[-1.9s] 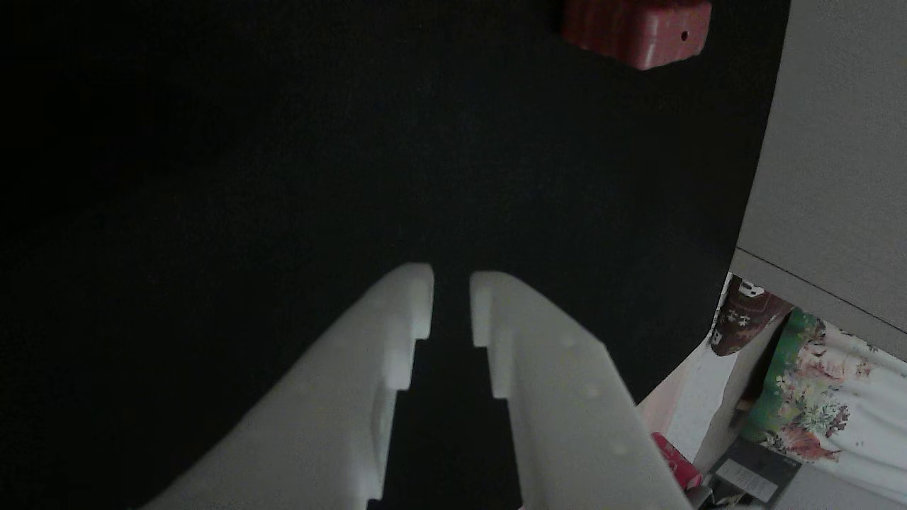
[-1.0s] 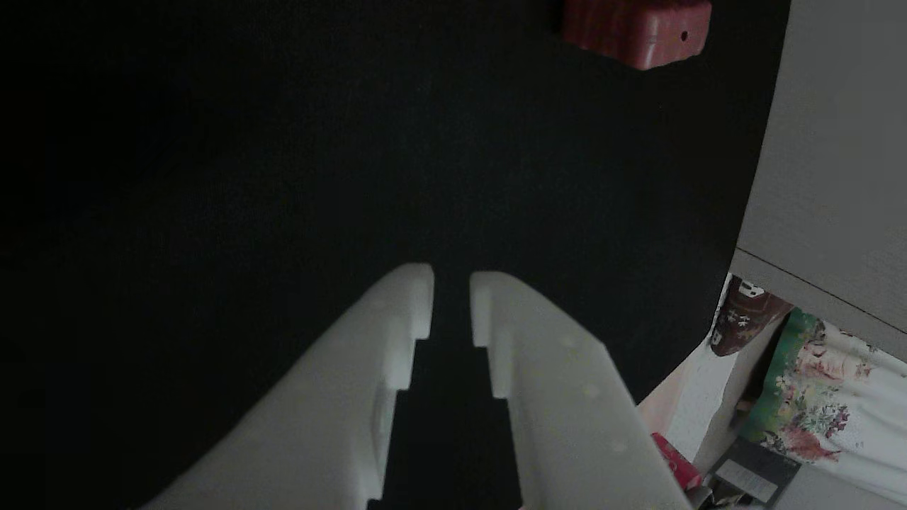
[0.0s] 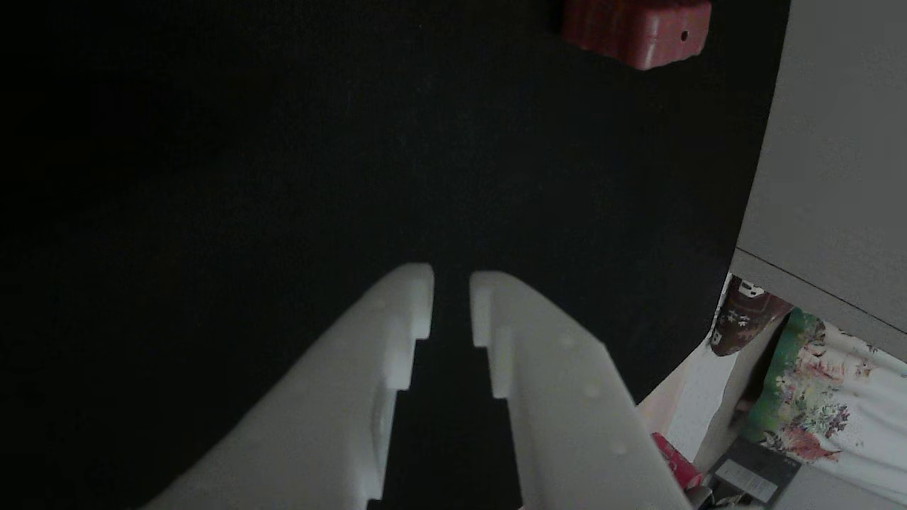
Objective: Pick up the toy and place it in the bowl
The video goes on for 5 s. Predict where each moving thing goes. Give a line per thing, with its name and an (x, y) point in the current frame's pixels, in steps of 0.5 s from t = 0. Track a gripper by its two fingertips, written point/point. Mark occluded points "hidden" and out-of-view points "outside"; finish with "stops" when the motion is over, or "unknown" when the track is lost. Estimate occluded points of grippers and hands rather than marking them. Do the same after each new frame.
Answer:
red toy meat block: (636, 20) (636, 20) (531, 75) (432, 128) (462, 146) (442, 205) (440, 183) (437, 160) (448, 178) (462, 149) (466, 174)
white gripper: (422, 266)/(480, 275) (422, 266)/(480, 275) (422, 266)/(480, 275) (422, 266)/(480, 275) (424, 265)/(480, 273) (425, 265)/(482, 272) (425, 265)/(482, 273) (425, 265)/(482, 273) (423, 267)/(481, 275) (421, 268)/(479, 276) (421, 268)/(579, 275)

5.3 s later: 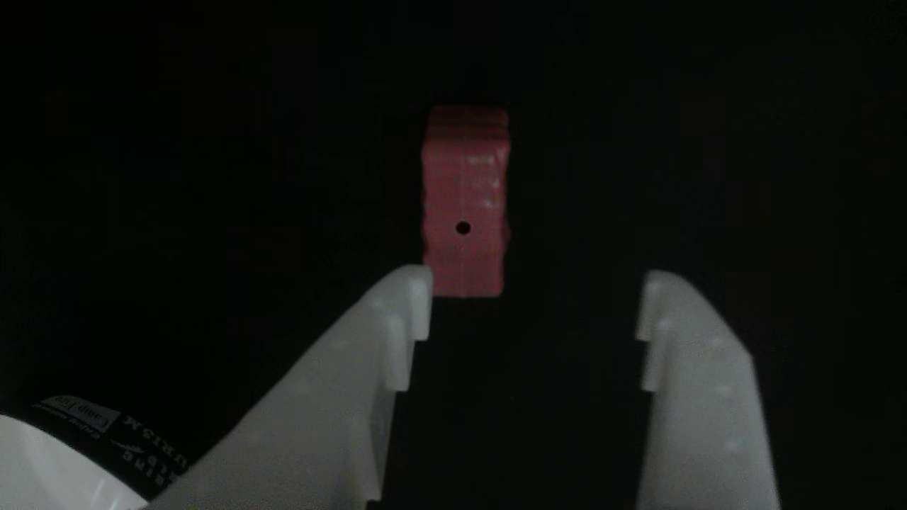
red toy meat block: (466, 200) (466, 202) (478, 214) (529, 257) (535, 362) (503, 359) (474, 354) (472, 353) (472, 356) (469, 364) (427, 238)
white gripper: (421, 268)/(655, 273) (421, 268)/(701, 278) (421, 268)/(701, 278) (421, 267)/(701, 278) (419, 282)/(698, 297) (418, 286)/(660, 298) (417, 286)/(571, 296) (419, 285)/(554, 294) (420, 288)/(555, 296) (417, 297)/(553, 307) (416, 296)/(609, 309)

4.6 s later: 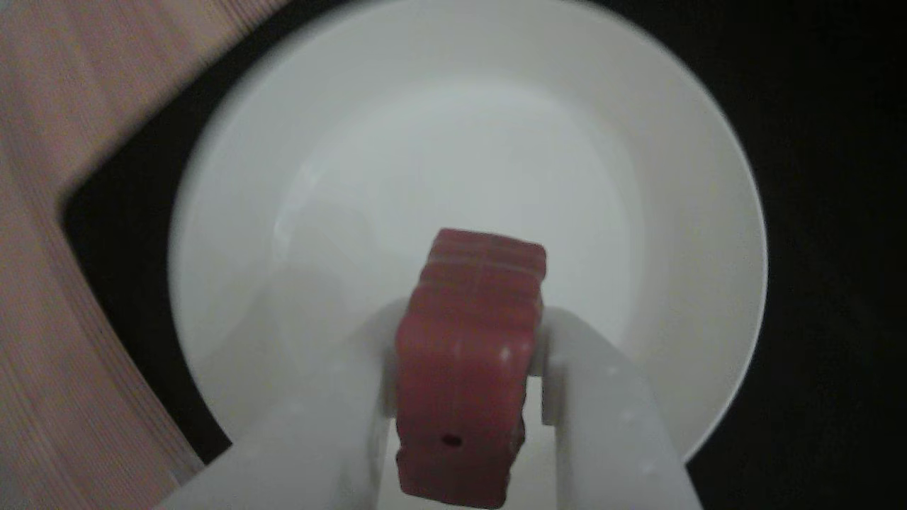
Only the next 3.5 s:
red toy meat block: (468, 366) (417, 206) (367, 132) hidden hidden hidden hidden hidden
white gripper: (415, 299)/(551, 309) (417, 296)/(624, 310) (417, 293)/(590, 305) (418, 290)/(480, 298) stops

